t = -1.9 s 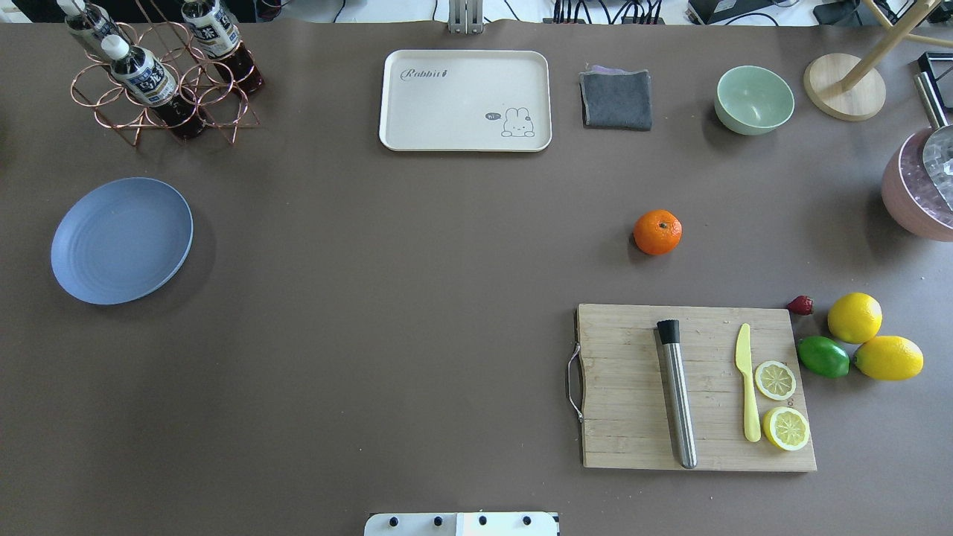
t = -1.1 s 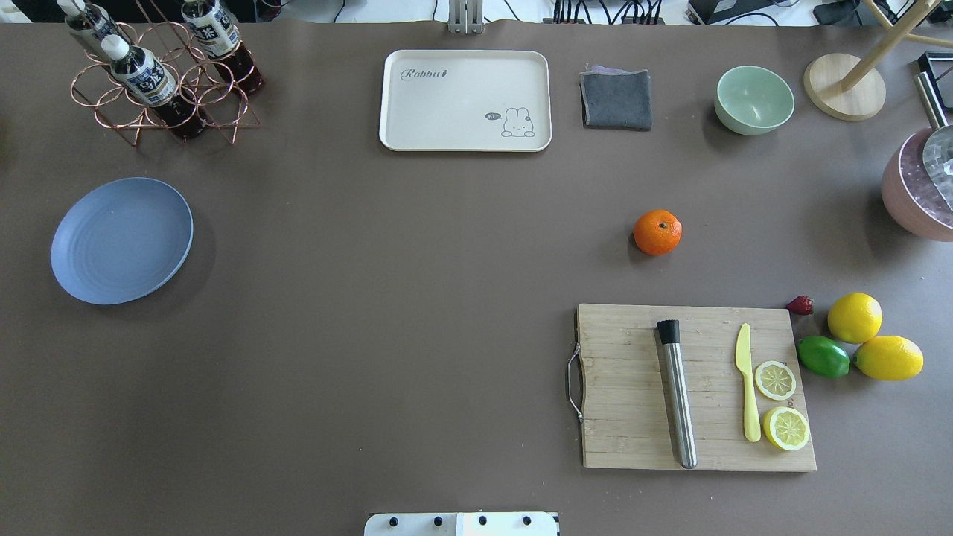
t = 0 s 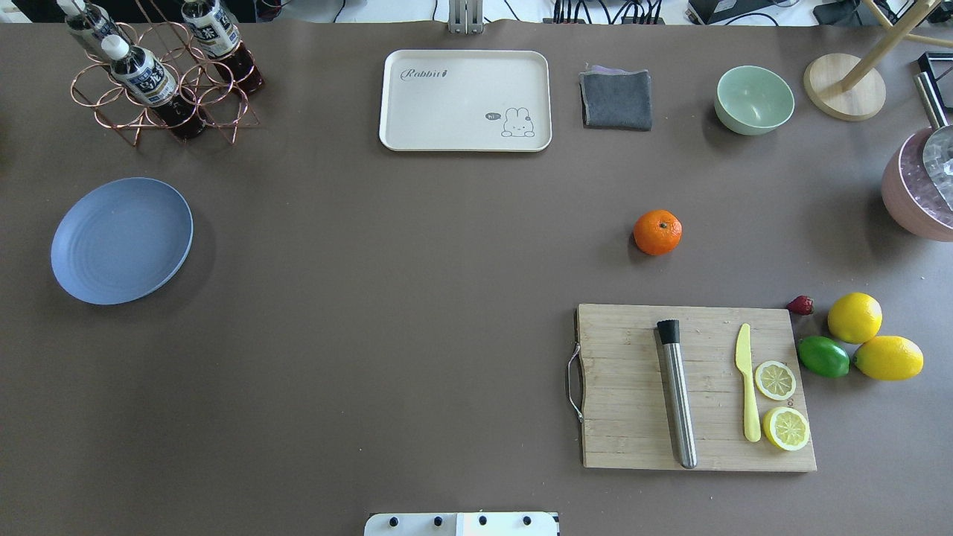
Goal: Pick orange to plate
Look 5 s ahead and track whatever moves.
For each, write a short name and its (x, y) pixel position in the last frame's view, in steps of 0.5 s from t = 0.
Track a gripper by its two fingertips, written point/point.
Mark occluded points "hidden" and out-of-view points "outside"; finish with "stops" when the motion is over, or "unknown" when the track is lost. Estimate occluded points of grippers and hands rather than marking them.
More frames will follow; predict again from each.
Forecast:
blue plate: (122, 241) (122, 241) (122, 241) (122, 241) (122, 241) (122, 241) (120, 255) (127, 255) (152, 202) (223, 200) (367, 229)
robot's left gripper: outside outside outside/(14, 206) (27, 230)/(70, 233) (45, 244)/(86, 248) (53, 250)/(81, 253) (64, 254)/(73, 255) (78, 243)/(80, 243) (90, 204)/(91, 204) (172, 212)/(173, 212) (297, 243)/(299, 242)
robot's right gripper: outside outside (932, 132)/outside (890, 122)/(952, 123) (870, 120)/(930, 124) (865, 122)/(925, 125) (864, 122)/(925, 125) (865, 122)/(925, 125) (848, 125)/(907, 127) (781, 128)/(840, 133) (726, 145)/(784, 148)

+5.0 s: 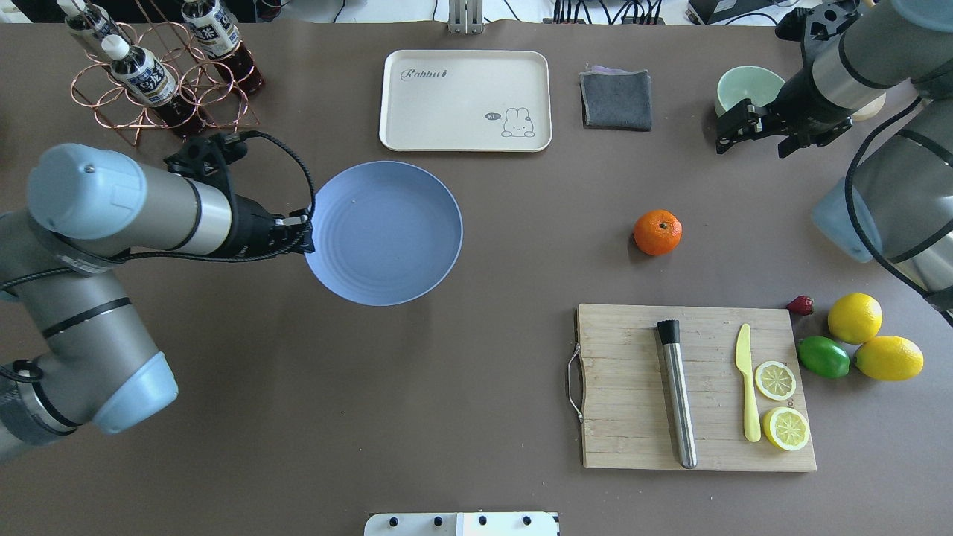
blue plate: (383, 232) (452, 262) (471, 278) stops
orange: (657, 232) (657, 232) (657, 232) (657, 232) (657, 232) (657, 232) (654, 230) (642, 220) (586, 201) (539, 221) (493, 259)
robot's left gripper: (308, 246)/(310, 245) (400, 288)/(402, 287) (412, 297)/(415, 296) (394, 291)/(430, 278) (373, 272)/(427, 255) (371, 268)/(424, 251) (371, 267)/(424, 250) (352, 249)/(406, 233) (287, 202)/(343, 195) (207, 165)/(266, 160) (125, 158)/(185, 164)
robot's right gripper: (722, 147)/(779, 150) (685, 177)/(741, 180) (671, 193)/(727, 195) (660, 201)/(715, 202) (636, 208)/(690, 209) (631, 221)/(683, 222) (631, 225)/(679, 225) (612, 206)/(654, 206) (566, 190)/(608, 191) (511, 214)/(555, 214) (467, 260)/(511, 258)

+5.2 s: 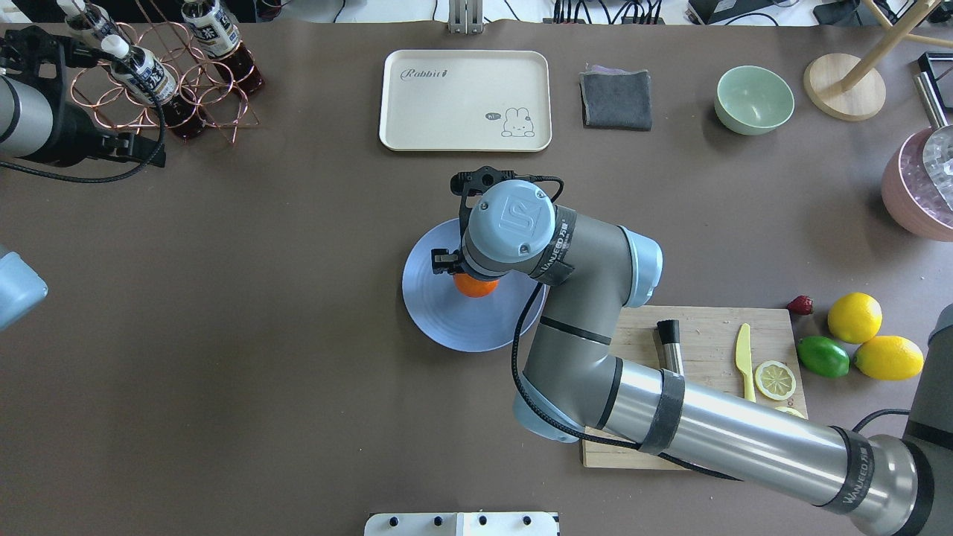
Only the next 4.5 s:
robot's left gripper: (106, 154)/(166, 162) (67, 150)/(128, 160) (37, 147)/(99, 159) outside outside outside outside stops
robot's right gripper: (455, 267)/(499, 264) (448, 277)/(491, 273) (455, 273)/(508, 268) (480, 231)/(541, 230) (606, 149)/(670, 151) (848, 119)/(910, 112) outside outside stops

